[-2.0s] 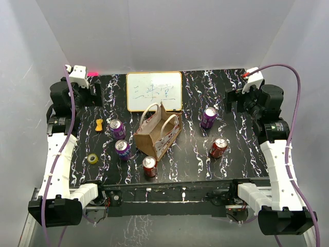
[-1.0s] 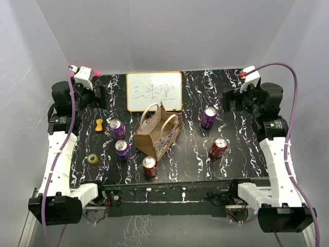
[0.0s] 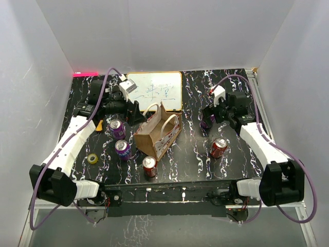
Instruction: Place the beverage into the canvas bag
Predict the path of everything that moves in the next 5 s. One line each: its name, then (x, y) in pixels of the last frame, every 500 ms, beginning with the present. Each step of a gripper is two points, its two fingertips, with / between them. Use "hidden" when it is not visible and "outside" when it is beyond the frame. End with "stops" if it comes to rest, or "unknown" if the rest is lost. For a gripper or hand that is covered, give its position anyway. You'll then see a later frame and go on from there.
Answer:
brown canvas bag: (158, 134) (158, 134) (158, 134) (158, 134) (160, 134) (170, 135) (171, 135) (170, 135) (171, 135) (173, 135) (175, 134)
purple soda can: (208, 118) (208, 118) (207, 118) (206, 116) (191, 96) (183, 101) (178, 108) (176, 114) (172, 119) (173, 121) (175, 123)
robot's left gripper: (138, 109)/(147, 119) (144, 110)/(153, 121) (145, 110)/(153, 120) (148, 111)/(155, 119) (157, 114)/(158, 115) (167, 114)/(168, 115) (167, 114)/(168, 115) (164, 111)/(165, 111) (160, 113)/(160, 113) stops
robot's right gripper: (203, 118)/(218, 109) (203, 119)/(218, 112) (204, 115)/(215, 110) (201, 114)/(212, 108) (188, 93)/(199, 84) (181, 99)/(188, 89) (176, 107)/(182, 95) (173, 113)/(178, 102) (169, 119)/(174, 108) (170, 121)/(177, 111) (170, 122)/(178, 113)

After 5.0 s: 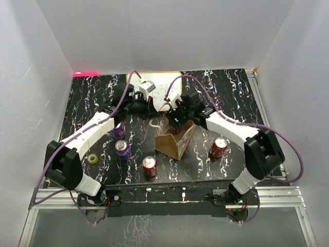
red soda can: (218, 148) (218, 148) (218, 148) (218, 148) (218, 148) (218, 148) (218, 148) (218, 148) (217, 140) (209, 116) (195, 103)
robot's right gripper: (170, 122)/(178, 113) (171, 122)/(179, 114) (169, 121)/(177, 113) (167, 119)/(178, 106) (176, 108)/(188, 92) (209, 126)/(224, 112) (214, 145)/(227, 132) (215, 150)/(225, 138) (215, 146)/(223, 136) (211, 114)/(221, 103) (189, 100)/(198, 88)

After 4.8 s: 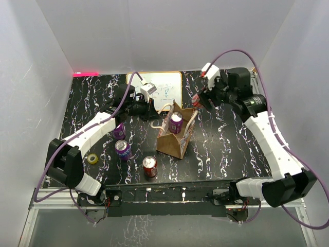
brown canvas bag: (176, 131) (176, 131) (176, 132) (177, 132) (179, 130) (181, 129) (183, 128) stops
red soda can: (200, 99) (185, 110) (185, 117) (186, 122) (188, 121) (189, 120) stops
robot's right gripper: (199, 100)/(209, 89) (179, 112)/(185, 99) (182, 121)/(188, 108) (185, 124)/(191, 112) (184, 124)/(191, 113) (186, 120)/(195, 111) stops

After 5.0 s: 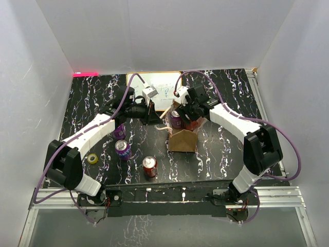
robot's left gripper: (162, 122)/(163, 122) (162, 122)/(163, 123) (162, 122)/(163, 123) (162, 122)/(163, 123) (162, 122)/(163, 123) (162, 122)/(163, 123) (162, 122)/(163, 123) (162, 122)/(163, 123) (162, 122)/(164, 123) (157, 113)/(162, 121) (121, 105)/(136, 115)
robot's right gripper: (185, 121)/(194, 113) (185, 122)/(194, 113) (184, 122)/(194, 112) (184, 122)/(194, 111) (186, 120)/(194, 112) (187, 119)/(195, 112) (187, 124)/(196, 113) (185, 121)/(196, 110) (183, 119)/(193, 108) (181, 110)/(190, 97) (183, 112)/(192, 97)

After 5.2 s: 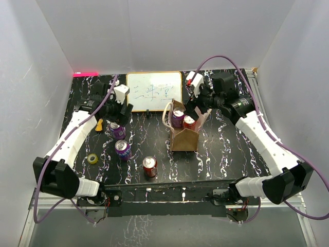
purple soda can: (118, 129) (118, 129) (119, 129) (131, 117) (150, 95) (177, 104) (182, 113) (179, 117) (177, 121) (177, 124) (177, 125)
robot's left gripper: (112, 114)/(128, 122) (108, 123)/(123, 129) (112, 126)/(123, 130) (117, 110)/(127, 115) (136, 85)/(146, 93) (171, 95)/(179, 104) (175, 105)/(182, 115) (173, 112)/(180, 122) (172, 114)/(179, 123) (173, 115)/(180, 125) (173, 117)/(180, 126)
robot's right gripper: (184, 112)/(193, 97) (186, 114)/(195, 100) (186, 115)/(196, 100) (191, 114)/(202, 100) (200, 109)/(212, 97) (208, 108)/(222, 96) (207, 109)/(221, 97) stops

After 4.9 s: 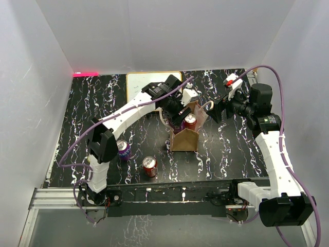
robot's left gripper: (173, 116)/(180, 125) (174, 118)/(180, 127) (174, 120)/(180, 129) (174, 121)/(180, 130) (173, 120)/(181, 130) (173, 116)/(183, 128) (175, 102)/(184, 117) (163, 125)/(166, 143) (150, 151)/(148, 168) (150, 154)/(148, 172) (151, 157)/(150, 171)
robot's right gripper: (207, 111)/(221, 99) (207, 111)/(220, 99) (207, 111)/(221, 99) (207, 112)/(220, 100) (207, 112)/(220, 100) (207, 112)/(220, 100) (206, 112)/(220, 100) (201, 115)/(212, 101) (186, 134)/(192, 117) (187, 141)/(193, 126) (188, 141)/(193, 130)

